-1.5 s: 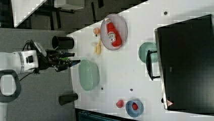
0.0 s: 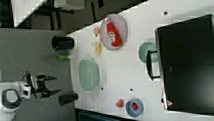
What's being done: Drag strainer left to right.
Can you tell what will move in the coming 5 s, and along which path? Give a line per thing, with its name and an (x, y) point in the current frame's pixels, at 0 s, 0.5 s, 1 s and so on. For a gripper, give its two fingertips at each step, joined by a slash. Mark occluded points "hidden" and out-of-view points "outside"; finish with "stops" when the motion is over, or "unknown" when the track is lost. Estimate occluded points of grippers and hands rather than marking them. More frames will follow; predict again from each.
green oval strainer: (89, 75) (89, 75) (89, 75) (88, 75) (90, 75) (96, 74) (102, 72) (109, 71) (116, 71) (122, 71) (125, 71)
robot gripper: (57, 79)/(61, 90) (72, 74)/(75, 86) (87, 69)/(89, 82) (90, 68)/(92, 82) (92, 68)/(93, 82) (98, 67)/(99, 81) (105, 64)/(106, 79) (113, 63)/(114, 78) (120, 62)/(122, 78) (128, 62)/(130, 78) (122, 62)/(126, 77)

